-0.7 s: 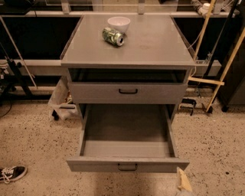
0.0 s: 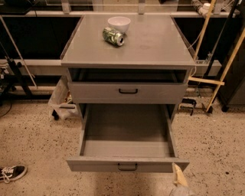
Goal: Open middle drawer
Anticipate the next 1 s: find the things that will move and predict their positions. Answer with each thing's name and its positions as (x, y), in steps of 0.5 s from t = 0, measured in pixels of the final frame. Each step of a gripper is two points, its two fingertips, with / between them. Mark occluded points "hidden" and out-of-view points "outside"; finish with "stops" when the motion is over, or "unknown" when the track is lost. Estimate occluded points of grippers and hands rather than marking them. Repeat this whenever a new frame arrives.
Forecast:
robot gripper with yellow fingers: (173, 163)/(149, 194) (151, 138)/(129, 191) (131, 114)/(115, 176)

